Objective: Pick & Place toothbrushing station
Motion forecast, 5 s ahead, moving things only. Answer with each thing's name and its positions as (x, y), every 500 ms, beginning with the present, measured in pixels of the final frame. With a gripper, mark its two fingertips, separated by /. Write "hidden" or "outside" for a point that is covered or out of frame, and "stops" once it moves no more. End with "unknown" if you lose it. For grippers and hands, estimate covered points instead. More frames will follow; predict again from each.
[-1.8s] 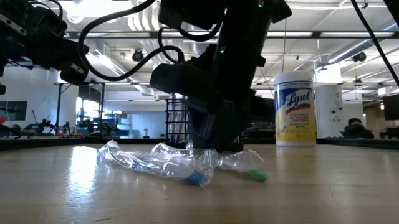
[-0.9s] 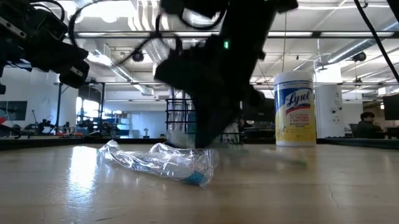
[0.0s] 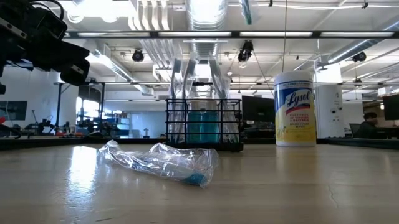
green toothbrush in clear wrapper: (245, 7) (283, 16) (300, 26) (311, 32) (322, 37) (332, 44) (328, 44) (328, 44) (316, 33) (304, 23) (281, 19)
robot's left gripper: (87, 57)/(85, 56) (94, 60)/(93, 60) (95, 56)/(94, 55) (97, 53)/(96, 52) (101, 56)/(101, 56) (102, 61)/(101, 60) (102, 61)/(101, 60) (102, 62)/(102, 61) (102, 62)/(102, 61) (104, 52)/(103, 51) (104, 53)/(103, 52)
robot's right gripper: outside outside outside outside (333, 2)/(333, 2) (331, 22)/(331, 22) (327, 25)/(326, 25) (327, 24)/(326, 24) (328, 16)/(327, 16) outside outside

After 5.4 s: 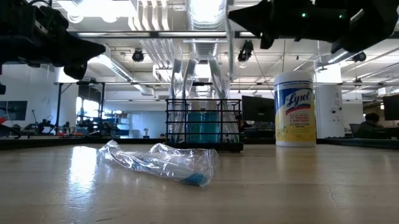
green toothbrush in clear wrapper: (229, 34) (222, 61) (224, 77) (225, 87) (225, 94) (225, 97) stops
robot's left gripper: (104, 54)/(103, 53) (103, 58)/(103, 57) (104, 57)/(103, 57) (104, 58)/(103, 57) (104, 58)/(103, 57) (103, 58)/(103, 57) (104, 58)/(103, 57) (104, 57)/(103, 57) (102, 61)/(101, 60) (100, 63)/(100, 62) (99, 64)/(98, 62)
robot's right gripper: (229, 15)/(229, 15) (221, 40)/(221, 40) (223, 55)/(223, 55) (221, 80)/(221, 80) (221, 88)/(221, 88) (225, 81)/(226, 82) (229, 48)/(231, 51) (200, 52)/(201, 55) (139, 83)/(141, 85) (116, 136)/(126, 139) (126, 162)/(136, 162)

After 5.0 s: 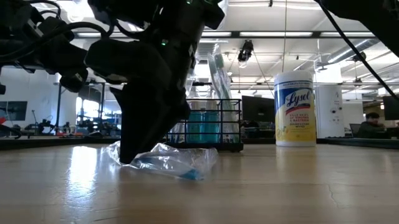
blue toothbrush in clear wrapper: (162, 162) (148, 145) (112, 61) (133, 19) (179, 42) (165, 46) (128, 38) (109, 42) (106, 44) stops
robot's left gripper: (99, 64)/(98, 62) (99, 64)/(98, 63) (96, 65)/(95, 64) (94, 64)/(93, 62) (89, 56)/(87, 55) (100, 45)/(93, 40) (111, 41)/(94, 24) (112, 41)/(96, 24) (115, 46)/(104, 31) (114, 43)/(106, 34) (107, 35)/(105, 34)
robot's right gripper: (126, 162)/(136, 162) (112, 140)/(113, 140) (110, 24)/(110, 24) outside (182, 9)/(182, 9) (161, 13)/(161, 13) (124, 12)/(124, 12) (105, 17)/(105, 18) (105, 18)/(105, 18) (107, 19)/(107, 20) (106, 22)/(106, 22)

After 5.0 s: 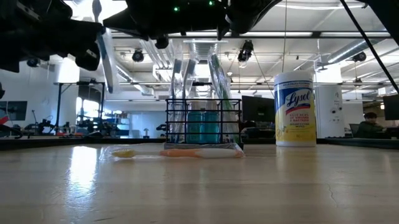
blue toothbrush in clear wrapper: (105, 45) (99, 45) (92, 45) (93, 47) (93, 49) (100, 41) (127, 43) (162, 46) (178, 60) (180, 82) (177, 94)
robot's left gripper: (107, 35)/(105, 34) (107, 43)/(106, 42) (89, 30)/(88, 30) (88, 26)/(87, 25) (90, 33)/(89, 33) (93, 22)/(92, 21) (125, 20)/(124, 20) (164, 22)/(164, 22) (180, 43)/(180, 43) (183, 62)/(183, 62) (179, 75)/(179, 75)
robot's right gripper: (106, 22)/(106, 22) outside outside (254, 6)/(254, 6) (266, 25)/(265, 25) (264, 23)/(264, 23) (256, 21)/(256, 21) stops

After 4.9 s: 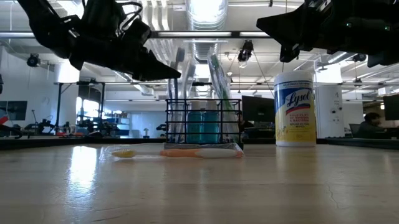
robot's left gripper: (179, 71)/(179, 71) (183, 88)/(183, 88) (179, 81)/(180, 80) (178, 84)/(177, 80) (168, 70)/(167, 62) (147, 36)/(139, 24) (103, 16)/(102, 15) (87, 31)/(87, 31) (90, 48)/(90, 48) stops
robot's right gripper: (256, 24)/(256, 24) (256, 24)/(256, 24) (255, 27)/(255, 27) (255, 27)/(255, 27) (255, 27)/(255, 27) (255, 27)/(255, 27) (255, 28)/(255, 28) (244, 28)/(244, 28) (230, 34)/(230, 34) (196, 37)/(196, 37) (206, 17)/(206, 17)

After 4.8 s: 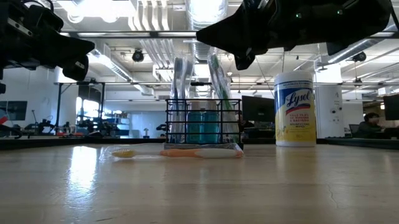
orange toothbrush in clear wrapper: (177, 152) (177, 152) (177, 152) (177, 152) (177, 152) (177, 152) (175, 132) (171, 99) (207, 29) (244, 14) (257, 14)
robot's left gripper: (92, 50)/(91, 49) (93, 51)/(92, 50) (93, 50)/(92, 49) (93, 50)/(91, 49) (93, 50)/(91, 48) (92, 51)/(91, 49) (92, 52)/(90, 50) (92, 52)/(90, 50) (93, 55)/(91, 53) (96, 57)/(94, 55) (106, 37)/(106, 37)
robot's right gripper: (196, 36)/(196, 36) (233, 8)/(233, 8) (210, 59)/(210, 59) (206, 67)/(206, 67) (207, 93)/(208, 95) (194, 143)/(195, 139) (196, 166)/(197, 161) (201, 151)/(201, 150) (189, 4)/(188, 5) (239, 2)/(239, 3) (259, 10)/(259, 11)

